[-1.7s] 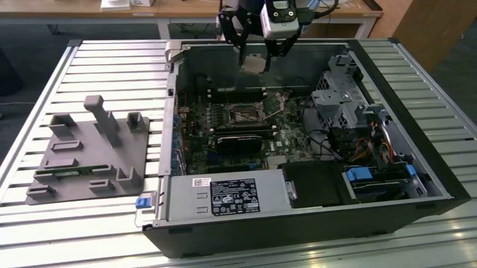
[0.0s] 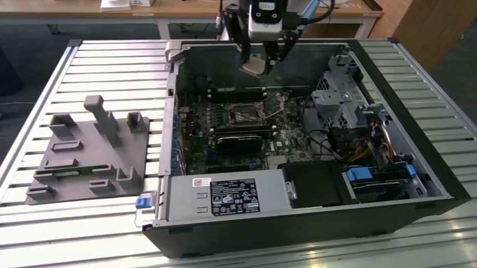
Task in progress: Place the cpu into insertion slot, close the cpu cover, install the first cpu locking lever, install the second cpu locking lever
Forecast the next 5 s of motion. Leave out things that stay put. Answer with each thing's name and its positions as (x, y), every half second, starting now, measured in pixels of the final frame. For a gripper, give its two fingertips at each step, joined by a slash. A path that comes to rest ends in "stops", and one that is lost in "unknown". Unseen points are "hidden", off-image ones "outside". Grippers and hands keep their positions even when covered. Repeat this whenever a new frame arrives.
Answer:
silver cpu chip: (254, 66) (255, 68) (255, 68) (255, 70) (255, 71) (256, 72) (256, 73) (256, 75) stops
gripper: (265, 78)/(246, 69) (265, 80)/(247, 70) (265, 81)/(249, 70) (265, 83)/(250, 71) (265, 85)/(251, 72) (264, 86)/(252, 73) (264, 88)/(253, 74) (263, 90)/(254, 75) (262, 91)/(255, 77) stops

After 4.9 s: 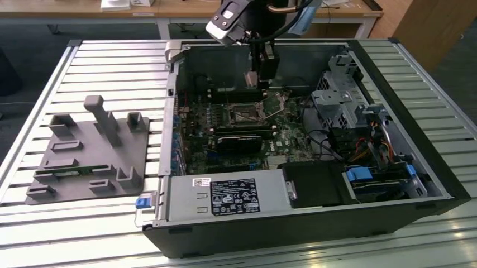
silver cpu chip: (256, 78) (255, 79) (254, 81) (253, 83) (252, 85) (251, 87) (251, 88) (251, 89) (251, 91) (251, 93) (250, 96)
gripper: (261, 94)/(256, 79) (260, 94)/(256, 80) (258, 95)/(255, 81) (257, 97)/(254, 83) (257, 99)/(253, 85) (256, 101)/(253, 87) (256, 103)/(252, 89) (256, 104)/(252, 89) (255, 105)/(252, 91) (255, 107)/(252, 93) (255, 109)/(251, 95)

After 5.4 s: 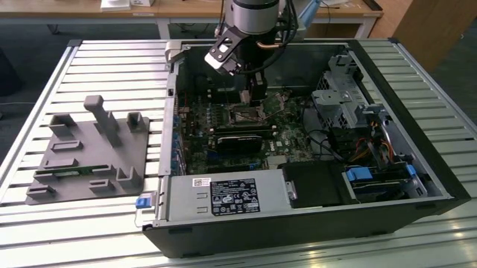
silver cpu chip: (250, 97) (249, 98) (249, 99) (248, 101) (248, 103) (247, 105) (247, 106) (246, 108) stops
gripper: (253, 110)/(250, 96) (253, 111)/(250, 98) (253, 113)/(250, 99) (252, 115)/(249, 101) (251, 117)/(248, 103) (250, 117)/(247, 104) (249, 119)/(247, 105) (249, 120)/(247, 107) stops

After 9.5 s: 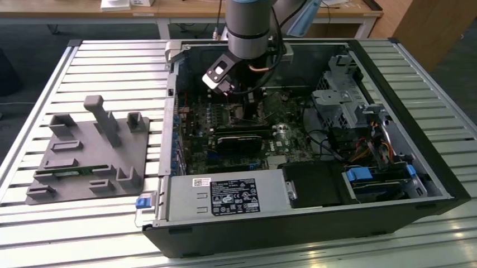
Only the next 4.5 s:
gripper: (247, 123)/(244, 108) (247, 120)/(245, 110) (247, 117)/(246, 113) (247, 115)/(246, 115) (247, 115)/(246, 115) (247, 114)/(247, 114) (247, 114)/(247, 114) (247, 114)/(247, 113) stops

